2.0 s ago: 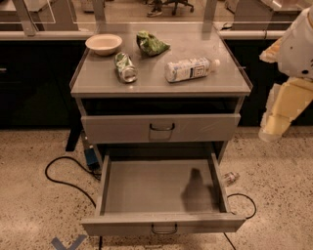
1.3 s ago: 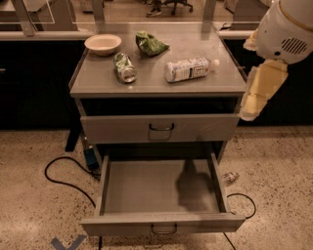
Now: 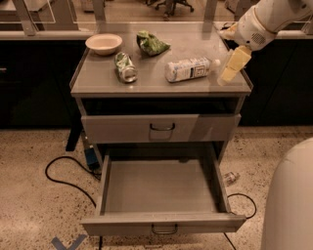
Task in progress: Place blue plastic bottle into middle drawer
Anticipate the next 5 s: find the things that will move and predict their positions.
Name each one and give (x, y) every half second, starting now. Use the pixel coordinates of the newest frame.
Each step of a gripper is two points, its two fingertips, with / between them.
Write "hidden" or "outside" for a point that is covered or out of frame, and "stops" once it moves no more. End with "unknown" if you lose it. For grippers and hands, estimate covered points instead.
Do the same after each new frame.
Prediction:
robot gripper with yellow fingers: (223, 83)/(221, 33) (220, 83)/(219, 34) (204, 83)/(200, 36) (188, 81)/(181, 36) (186, 78)/(181, 30) (182, 85)/(177, 41) (180, 88)/(176, 46) (178, 90)/(175, 52) (176, 86)/(174, 57) (174, 83)/(173, 61) (174, 82)/(173, 62)

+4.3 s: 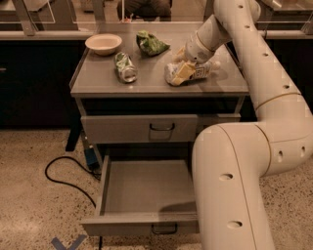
clear plastic bottle with blue-white label: (191, 71) (192, 72) (203, 68) (222, 59) (248, 42) (247, 46) (247, 57) (243, 96) (234, 111) (221, 131) (197, 170)
robot gripper with yellow fingers: (174, 83)/(173, 61) (174, 82)/(173, 62) (184, 78)/(184, 57) (200, 69)/(202, 46) (220, 52)/(225, 25) (219, 56)/(223, 27) (219, 68)/(220, 35) (215, 107)/(219, 77) (207, 122)/(212, 93) (196, 141)/(201, 114) (176, 177)/(180, 154)

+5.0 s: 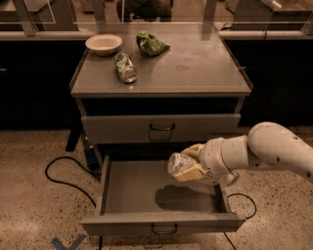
clear plastic bottle with blue-white label: (197, 170) (189, 173) (182, 177) (178, 179) (178, 182) (183, 186) (184, 187) (183, 192) (181, 198) stops
robot gripper with yellow fingers: (176, 177)/(180, 154) (170, 179)/(175, 158) (164, 182)/(169, 162) (160, 184)/(165, 165) (160, 186)/(165, 167) (164, 189)/(168, 173) (165, 190)/(170, 175) (164, 194)/(169, 179) (163, 198)/(168, 184) stops

